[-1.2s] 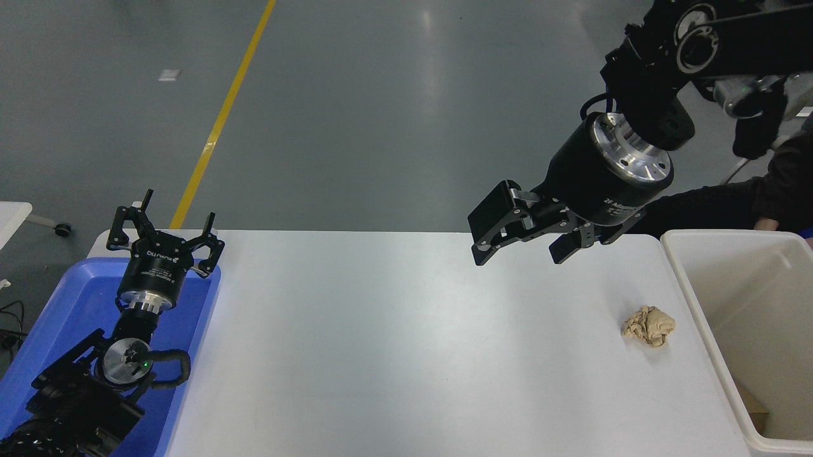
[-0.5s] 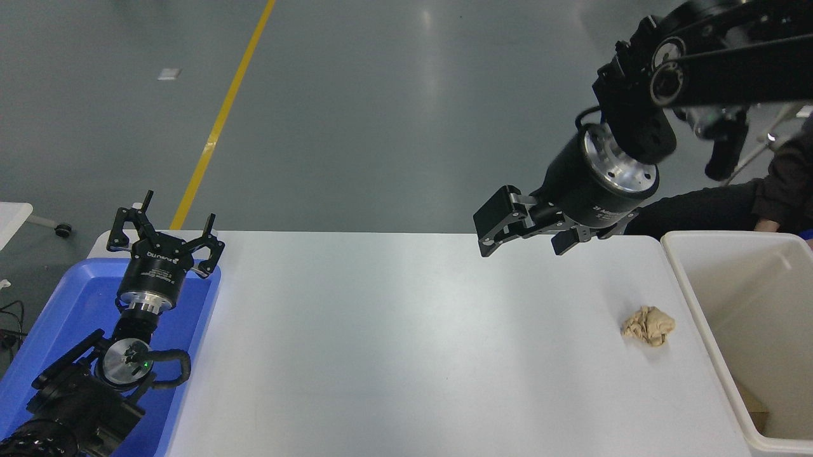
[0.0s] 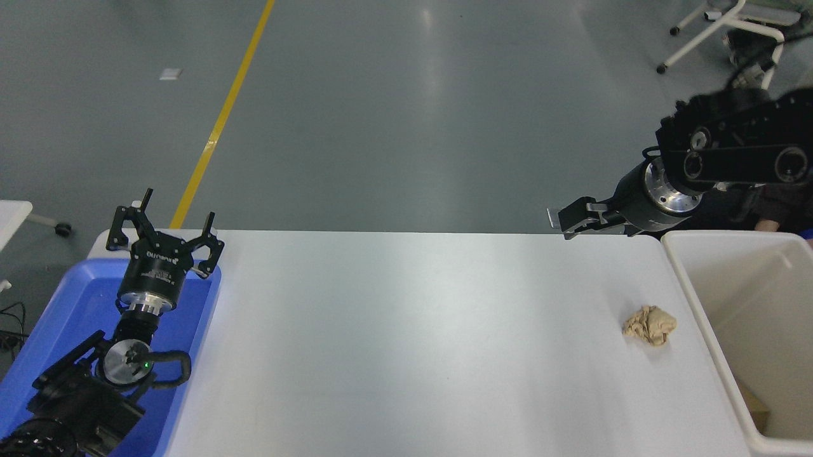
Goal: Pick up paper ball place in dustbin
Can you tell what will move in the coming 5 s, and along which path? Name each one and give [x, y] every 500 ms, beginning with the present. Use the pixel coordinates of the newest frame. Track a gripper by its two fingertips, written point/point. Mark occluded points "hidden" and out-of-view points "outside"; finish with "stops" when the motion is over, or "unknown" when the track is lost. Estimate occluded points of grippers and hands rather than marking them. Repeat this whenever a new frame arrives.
crumpled brown paper ball: [649, 326] [649, 326] [649, 326] [649, 326] [645, 327] [660, 293] [692, 219] [703, 162] hidden hidden [767, 312]
robot's right gripper: [572, 232]/[630, 230] [640, 274]/[694, 273] [640, 304]/[692, 309] [637, 311]/[688, 318] [654, 325]/[654, 325] [665, 301]/[665, 301] [707, 196]/[707, 196] [723, 157]/[723, 157] outside outside [767, 322]/[767, 322]

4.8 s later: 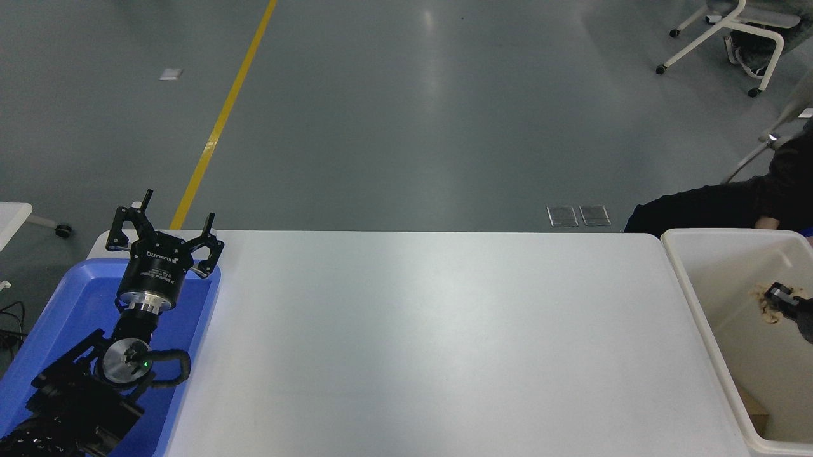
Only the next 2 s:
crumpled brown paper ball: [777, 303] [750, 326] hidden hidden hidden
robot's right gripper: [787, 306]/[787, 306] [739, 315]/[782, 352] [737, 292]/[781, 326] [662, 221]/[714, 236] [514, 249]/[575, 250]

